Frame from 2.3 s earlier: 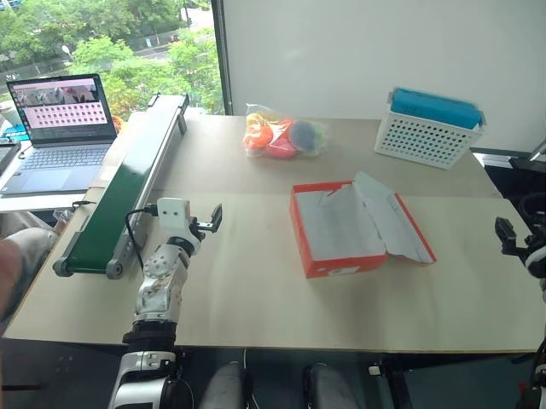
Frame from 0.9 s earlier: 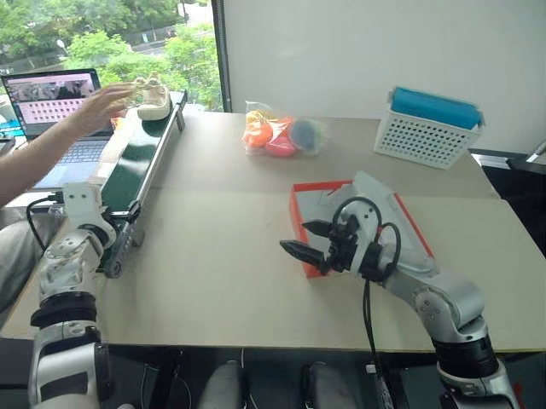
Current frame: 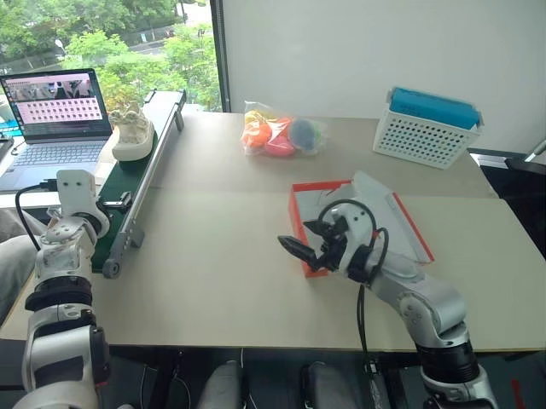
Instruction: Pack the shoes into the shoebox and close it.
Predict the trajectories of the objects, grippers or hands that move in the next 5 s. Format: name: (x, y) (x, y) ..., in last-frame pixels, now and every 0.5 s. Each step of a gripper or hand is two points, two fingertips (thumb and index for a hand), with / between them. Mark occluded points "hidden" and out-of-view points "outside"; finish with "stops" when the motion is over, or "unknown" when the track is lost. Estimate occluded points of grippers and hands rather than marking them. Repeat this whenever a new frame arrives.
cream perforated shoe: (132, 136) (116, 162) (106, 187) (122, 181) (168, 170) (256, 189) (279, 192) (274, 182) (281, 177) (285, 179) (304, 189)
left gripper: (82, 191)/(129, 193) (67, 177)/(114, 179) (88, 182)/(120, 184) (112, 173)/(136, 174) (159, 164)/(177, 164) (249, 180)/(267, 181) (271, 183)/(288, 185) (262, 173)/(280, 175) (269, 171)/(287, 171) (273, 171)/(292, 173) (278, 179)/(298, 185)
right gripper: (277, 237)/(303, 223) (270, 237)/(296, 223) (267, 236)/(293, 223) (269, 230)/(295, 219) (280, 199)/(298, 198) (288, 165)/(296, 171) (304, 142)/(310, 151) (310, 147)/(315, 156) (301, 160)/(307, 168) (299, 164)/(305, 171) (316, 173)/(321, 179)

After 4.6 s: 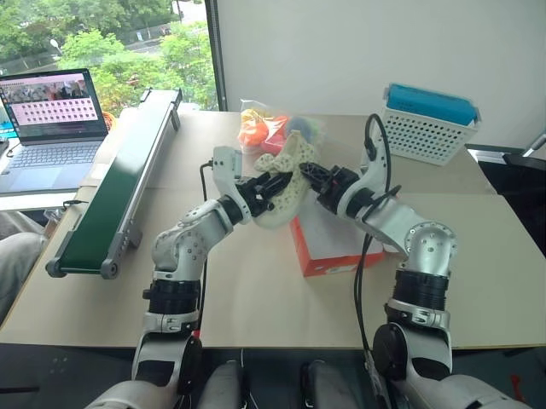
cream perforated shoe: (285, 180) (308, 191) (332, 202) (338, 226) (335, 227) stops
cream perforated shoe: hidden hidden hidden hidden hidden hidden (82, 130) (157, 99) (148, 119) (136, 141) (124, 167)
left gripper: (274, 171)/(293, 173) (280, 181)/(300, 189) (285, 191)/(307, 204) (285, 201)/(305, 222) (276, 202)/(295, 224) (268, 203)/(286, 226) (187, 186)/(221, 196) (128, 185)/(172, 188) (110, 187)/(156, 189) (103, 189)/(149, 192) (100, 193)/(146, 197)
right gripper: (299, 165)/(305, 172) (320, 175)/(325, 180) (340, 184)/(345, 188) (343, 198)/(348, 203) (340, 181)/(345, 186) (338, 164)/(343, 170) (311, 204)/(334, 190) (289, 243)/(314, 220) (288, 239)/(313, 218) (283, 256)/(305, 232) (280, 262)/(301, 235)

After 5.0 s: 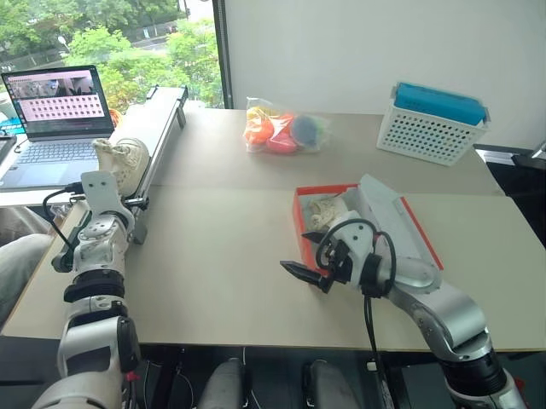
cream perforated shoe: (124, 167) (130, 170) (131, 169) (219, 148) (284, 154) (288, 155) (289, 151) (354, 189) (340, 198) (334, 193) (329, 187)
left gripper: (100, 193)/(146, 197) (111, 192)/(142, 194) (115, 191)/(140, 193) (200, 178)/(221, 177) (258, 185)/(278, 186) (260, 186)/(284, 189) (255, 181)/(289, 194) (269, 201)/(293, 222) (268, 210)/(292, 228) (271, 211)/(295, 230) (275, 213)/(299, 233)
right gripper: (280, 262)/(301, 235) (280, 260)/(302, 233) (282, 255)/(305, 229) (298, 187)/(309, 189) (305, 147)/(310, 157) (302, 147)/(308, 156) (308, 148)/(312, 156) (367, 175)/(372, 179) (350, 181)/(355, 186) (346, 175)/(351, 179) (342, 168)/(347, 171)

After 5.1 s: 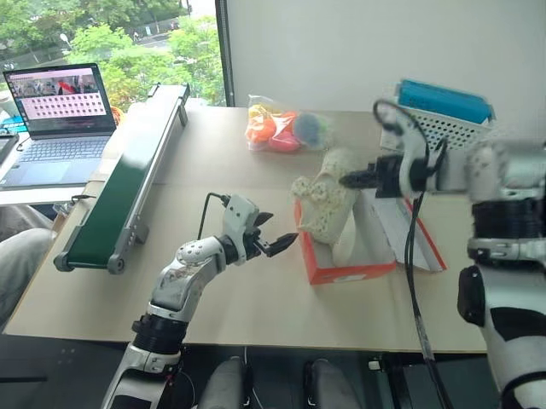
cream perforated shoe: (334, 230) (334, 230) hidden hidden hidden hidden (335, 242) (348, 236) (351, 235) (348, 234) (345, 234)
cream perforated shoe: (328, 197) (345, 226) (326, 238) (317, 240) (328, 250) (317, 249) (313, 247) (328, 240) (333, 238) (331, 237) (326, 238)
red shoebox with hinged lid: (362, 232) (362, 232) (355, 233) (341, 236) (351, 245) (344, 243) (345, 238) (353, 233) (355, 233) (352, 231) (350, 231)
right gripper: (339, 180)/(344, 183) (351, 212)/(356, 210) (312, 224)/(317, 219) (300, 225)/(305, 220) (303, 242)/(309, 238) (292, 226)/(298, 222) (292, 231)/(298, 231) (320, 208)/(324, 212) (359, 206)/(363, 212) (352, 208)/(356, 214) (326, 206)/(330, 210)

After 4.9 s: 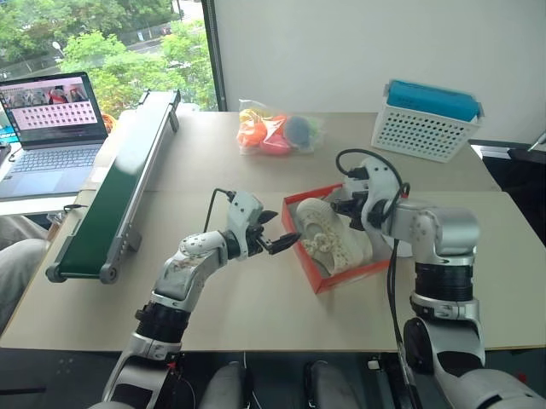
cream perforated shoe: (347, 233) (336, 235) (332, 234) (343, 235) (342, 232) (339, 229) (341, 228) (341, 228) (341, 228) (339, 225) (337, 219)
cream perforated shoe: (329, 238) (315, 241) (311, 241) (321, 241) (320, 239) (318, 238) (322, 237) (322, 237) (322, 237) (320, 236) (318, 232)
red shoebox with hinged lid: (352, 231) (342, 233) (339, 233) (348, 233) (346, 231) (345, 229) (347, 228) (347, 228) (347, 228) (347, 224) (362, 193)
white VR controller: hidden hidden hidden hidden hidden hidden hidden hidden (20, 269) (48, 221) hidden
left gripper: (278, 213)/(301, 234) (275, 212)/(298, 232) (274, 213)/(298, 232) (275, 212)/(298, 232) (274, 212)/(298, 232) (274, 212)/(298, 232) (277, 211)/(300, 233) (286, 208)/(308, 233) (294, 198)/(317, 224) (296, 194)/(319, 221) (298, 194)/(321, 221)
right gripper: (330, 204)/(334, 209) (310, 216)/(314, 215) (305, 219)/(309, 216) (316, 217)/(321, 218) (316, 231)/(320, 233) (310, 240)/(315, 242) (344, 234)/(348, 238) (423, 238)/(426, 246) (419, 260)/(423, 267) (406, 249)/(411, 256) (416, 210)/(425, 203)
hand on the left: outside outside outside outside outside outside outside outside (65, 201)/(17, 273) (146, 210)/(48, 225) outside

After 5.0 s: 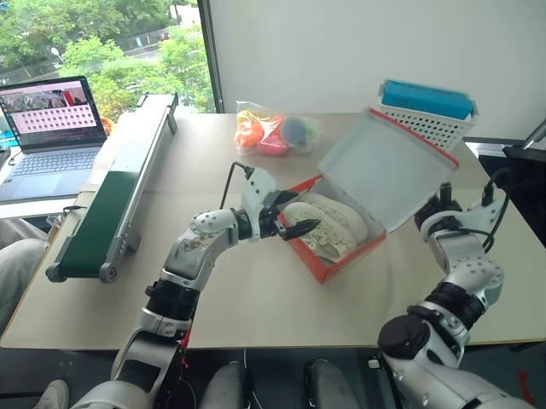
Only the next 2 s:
red shoebox with hinged lid: (362, 193) (328, 224) stops
left gripper: (298, 194)/(321, 221) (284, 188)/(308, 214) (255, 195)/(281, 220) (240, 193)/(270, 210) (224, 192)/(260, 200)
right gripper: (416, 210)/(425, 203) (348, 176)/(355, 187) (300, 205)/(307, 210) (360, 216)/(369, 210) (421, 226)/(431, 210)

